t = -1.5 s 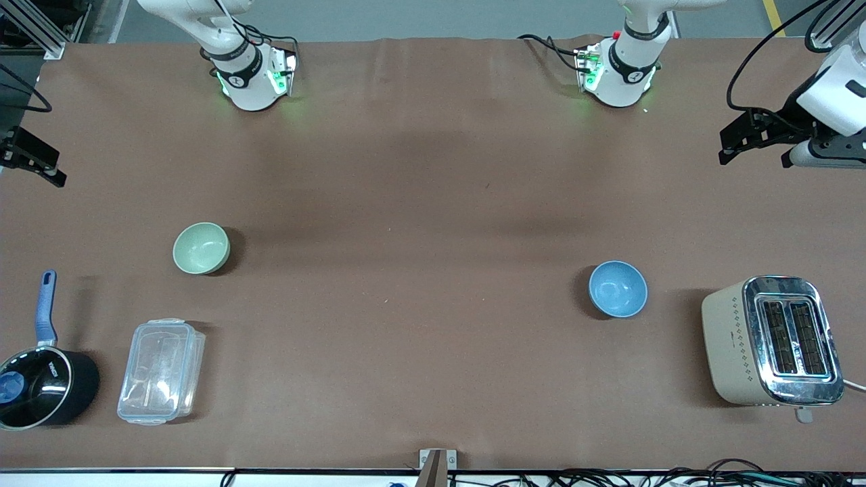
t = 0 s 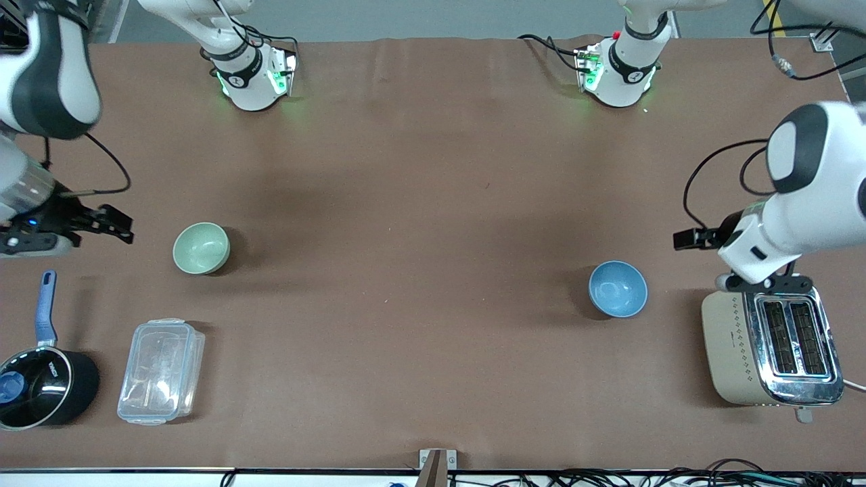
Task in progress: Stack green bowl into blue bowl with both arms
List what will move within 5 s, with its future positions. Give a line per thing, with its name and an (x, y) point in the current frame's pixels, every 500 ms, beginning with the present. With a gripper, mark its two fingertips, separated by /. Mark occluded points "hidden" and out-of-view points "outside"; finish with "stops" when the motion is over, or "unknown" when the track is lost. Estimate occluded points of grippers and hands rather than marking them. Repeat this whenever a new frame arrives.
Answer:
green bowl: (202, 249) (202, 249) (202, 249) (202, 249) (202, 249) (200, 241) (189, 250) (230, 250) (284, 248) (350, 239) (380, 244)
blue bowl: (617, 289) (617, 289) (617, 289) (617, 289) (613, 290) (573, 296) (474, 271) (436, 262) (415, 258) (402, 256) (402, 256)
robot's left gripper: (677, 246)/(724, 247) (655, 283)/(698, 284) (641, 289)/(678, 289) (633, 289)/(659, 287) (636, 292)/(639, 291) (597, 295)/(599, 294) (500, 270)/(501, 270) (437, 250)/(438, 249) (417, 258)/(434, 255) (506, 299)/(546, 285) (630, 283)/(677, 268)
robot's right gripper: (81, 243)/(129, 240) (127, 251)/(167, 249) (153, 248)/(189, 246) (166, 246)/(194, 245) (174, 245)/(188, 245) (175, 242)/(177, 242) (158, 253)/(160, 253) (196, 259)/(198, 259) (252, 253)/(254, 253) (324, 232)/(326, 233) (369, 240)/(371, 240)

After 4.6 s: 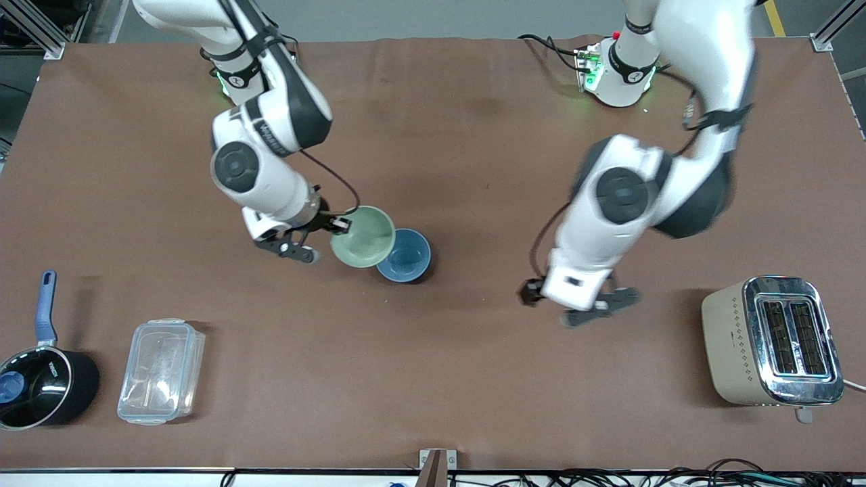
green bowl: (363, 237) (383, 245) (401, 251) stops
robot's left gripper: (529, 302)/(570, 287) (645, 281)/(693, 266) (706, 240)/(762, 229) (717, 228)/(776, 223) (734, 193)/(798, 194) (735, 163)/(797, 165) (734, 160)/(794, 161) (731, 159)/(792, 161) (731, 159)/(792, 160) (733, 149)/(795, 151) (728, 148)/(790, 150)
robot's right gripper: (336, 230)/(338, 231) (372, 242)/(374, 242) (378, 242)/(379, 242) (376, 240)/(378, 240) (376, 240)/(379, 241) (366, 239)/(385, 246) (285, 246)/(325, 255) (174, 217)/(220, 219) (51, 172)/(105, 170) (25, 160)/(83, 158) (24, 162)/(83, 161)

